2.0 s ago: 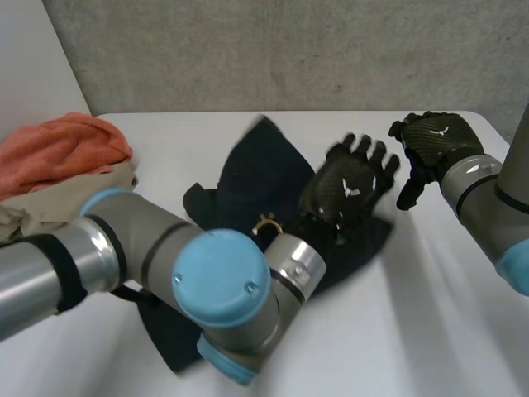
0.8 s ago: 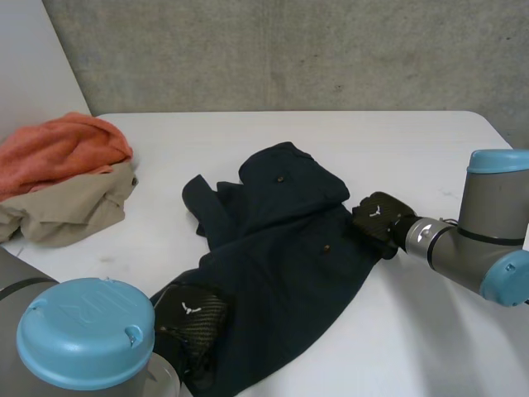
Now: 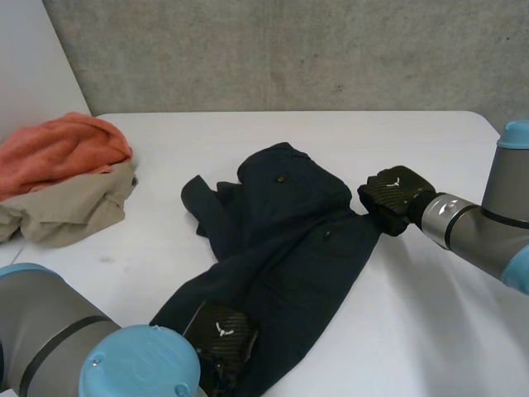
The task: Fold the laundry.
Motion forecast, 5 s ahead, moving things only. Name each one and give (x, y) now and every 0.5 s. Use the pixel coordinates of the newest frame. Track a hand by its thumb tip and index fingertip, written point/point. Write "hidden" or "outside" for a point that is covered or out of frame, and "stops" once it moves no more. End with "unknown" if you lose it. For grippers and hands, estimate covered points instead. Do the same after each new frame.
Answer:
dark navy shorts: (271, 266) (285, 266) (285, 265) (285, 263) (268, 130) (264, 170) (277, 227) (277, 232) (277, 223) (277, 215) (298, 277)
left robot hand: (236, 368)/(250, 327) (252, 310)/(266, 265) (273, 362)/(285, 323) (273, 371)/(286, 335) outside outside (194, 107)/(202, 23) (188, 304)/(206, 248) (187, 295)/(202, 247) (186, 285)/(198, 247) (175, 376)/(200, 332)
right robot hand: (384, 227)/(365, 206) (398, 219)/(381, 195) (401, 226)/(384, 204) (402, 229)/(384, 208) (460, 76)/(442, 52) (455, 50)/(434, 25) (393, 125)/(392, 56) (411, 284)/(382, 223) (399, 271)/(375, 226) (387, 258)/(368, 229) (434, 328)/(405, 294)

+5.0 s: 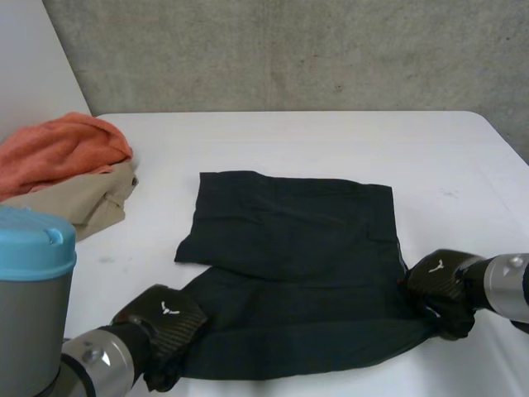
dark navy shorts: (298, 277) (302, 256) (298, 234) (293, 226) (288, 219) (286, 215) (288, 215) (289, 216) (351, 223) (331, 219) (321, 232)
left robot hand: (175, 376)/(200, 332) (192, 289)/(210, 255) (198, 240)/(216, 203) (198, 231)/(215, 181) (197, 222)/(215, 159) (197, 218)/(215, 145) (197, 221)/(217, 144) (198, 223)/(218, 146) (204, 227)/(217, 146) (211, 207)/(223, 121) (271, 194)/(293, 124)
right robot hand: (434, 328)/(405, 294) (430, 304)/(396, 251) (405, 225)/(385, 196) (399, 232)/(381, 203) (394, 240)/(377, 211) (391, 242)/(375, 205) (392, 236)/(377, 182) (393, 240)/(378, 199) (463, 225)/(446, 200) (308, 225)/(291, 194) (364, 209)/(342, 140)

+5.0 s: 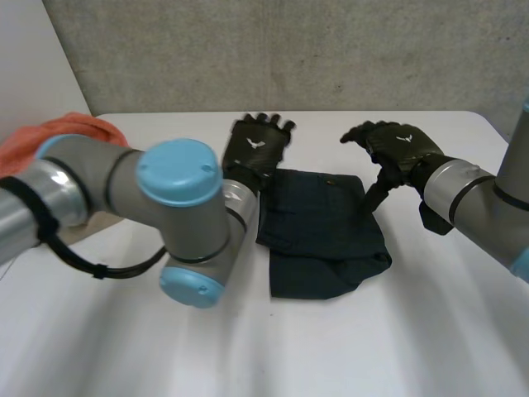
dark navy shorts: (321, 232) (321, 238) (321, 238) (321, 238) (321, 233) (322, 221) (324, 209) (324, 208) (324, 209) (374, 194) (437, 175)
left robot hand: (271, 194)/(293, 124) (271, 248)/(288, 207) (269, 240)/(294, 180) (266, 231)/(301, 153) (265, 230)/(307, 140) (266, 240)/(313, 148) (268, 250)/(319, 156) (269, 253)/(321, 158) (270, 254)/(322, 159) (271, 256)/(323, 162) (272, 258)/(324, 165)
right robot hand: (364, 209)/(342, 140) (360, 231)/(339, 176) (368, 238)/(348, 178) (376, 245)/(358, 179) (380, 237)/(365, 177) (378, 208)/(369, 168) (376, 178)/(374, 159) (378, 194)/(365, 168) (380, 220)/(354, 182) (426, 212)/(405, 175) (483, 195)/(471, 163)

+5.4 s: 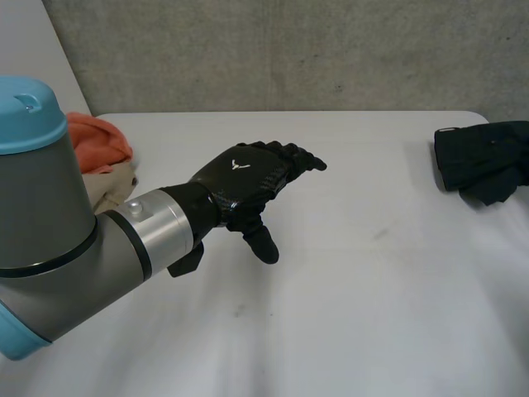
orange towel: (61, 155) (61, 155) (61, 155) (67, 149) (141, 152) (335, 248) (335, 248) (337, 242) (344, 226) (350, 210) (318, 209)
left robot hand: (273, 260)/(324, 167) (272, 257)/(323, 163) (133, 146)/(144, 57) (64, 167)/(70, 111) (138, 140)/(141, 98) (269, 245)/(292, 162) (217, 248)/(233, 167) (194, 244)/(207, 170) (216, 230)/(227, 169) (238, 215)/(248, 167) (207, 179)/(216, 143)
right robot hand: (527, 182)/(525, 153) outside (375, 165)/(355, 95) (356, 274)/(317, 208) (385, 251)/(353, 183) (402, 216)/(381, 147) (339, 248)/(300, 187) (309, 250)/(264, 198) (328, 206)/(294, 166) (347, 162)/(325, 135) (377, 174)/(357, 151)

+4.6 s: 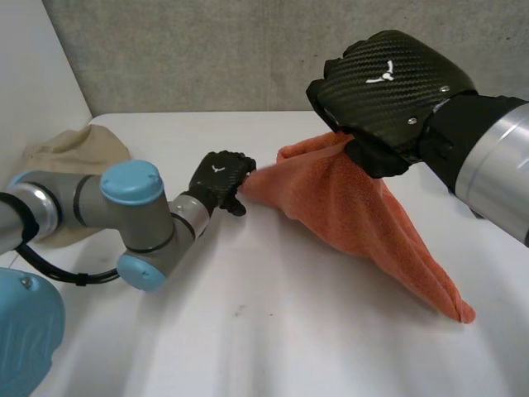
orange towel: (351, 207) (310, 209) (280, 153) (286, 121) (305, 199) (302, 190) (288, 180) (259, 180) (260, 134) (271, 76) (280, 63)
left robot hand: (242, 213)/(252, 167) (198, 170)/(207, 138) (161, 87)/(168, 72) (155, 84)/(164, 71) (172, 195)/(185, 163) (179, 155)/(189, 126) (182, 127)/(191, 95) (149, 119)/(156, 86) outside outside (126, 84)/(132, 51)
right robot hand: (351, 153)/(331, 128) (384, 179)/(364, 157) (402, 121)/(387, 104) (387, 110)/(367, 80) (366, 264)/(335, 201) (365, 269)/(348, 201) (333, 262)/(330, 199) (398, 231)/(395, 202) outside outside (438, 74)/(422, 41)

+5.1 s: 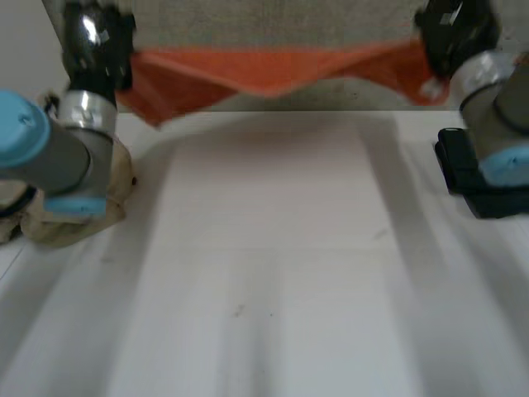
orange towel: (281, 74) (293, 211) (310, 261) (310, 248) (310, 238) (310, 238) (321, 240) (374, 249) (338, 243) (318, 251) (318, 251)
left robot hand: (126, 84)/(132, 51) (145, 248)/(160, 219) (153, 260)/(173, 227) (161, 231)/(178, 182) (167, 214)/(183, 151) (164, 238)/(183, 170) (167, 255)/(189, 183) (166, 253)/(186, 179) (163, 248)/(184, 173) (187, 241)/(209, 165) (264, 248)/(293, 174)
right robot hand: (438, 74)/(422, 41) (444, 252)/(417, 223) (489, 268)/(448, 233) (478, 212)/(450, 161) (473, 181)/(458, 117) (486, 241)/(475, 185) (474, 273)/(455, 232) outside (293, 227)/(263, 196) (292, 286)/(241, 231) (394, 307)/(362, 240)

